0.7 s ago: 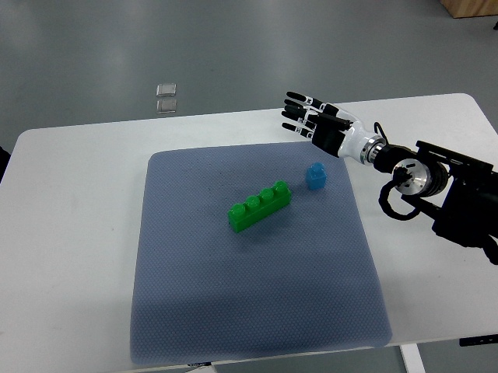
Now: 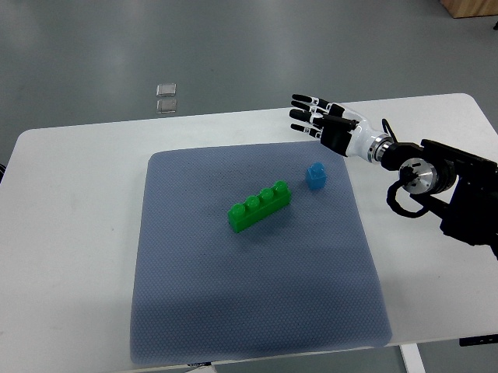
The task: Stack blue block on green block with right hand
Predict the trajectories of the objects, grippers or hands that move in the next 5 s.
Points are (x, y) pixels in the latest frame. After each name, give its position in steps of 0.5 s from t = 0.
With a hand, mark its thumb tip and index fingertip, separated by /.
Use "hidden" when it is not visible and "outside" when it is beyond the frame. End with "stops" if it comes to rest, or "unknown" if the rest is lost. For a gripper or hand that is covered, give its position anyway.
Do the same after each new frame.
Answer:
blue block: (315, 176) (315, 176) (315, 176) (315, 176) (315, 176) (315, 176) (314, 177) (312, 177) (310, 178) (309, 176) (293, 168)
right robot hand: (314, 120)/(293, 96) (308, 138)/(290, 112) (303, 156)/(288, 128) (306, 168)/(292, 141) (317, 176)/(300, 153) (327, 184)/(308, 166) (324, 184)/(306, 167) (322, 185)/(303, 168) (319, 185)/(301, 169) (317, 180)/(300, 168) (301, 172)/(283, 161)

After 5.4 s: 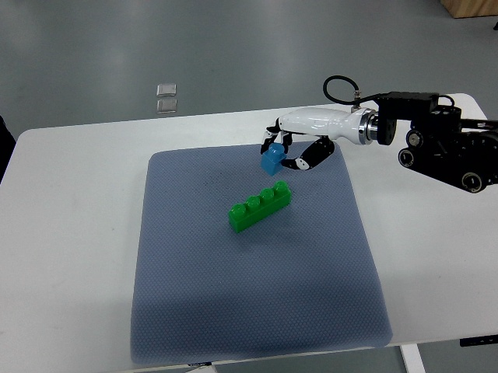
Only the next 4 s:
blue block: (273, 159) (266, 180) (267, 189) stops
right robot hand: (282, 163)/(262, 152) (275, 182)/(255, 174) (275, 192)/(255, 184) (276, 197)/(256, 189) (277, 196)/(257, 188) (282, 198)/(258, 185) (287, 199)/(259, 182) (283, 189)/(255, 167) (300, 149)/(277, 128)

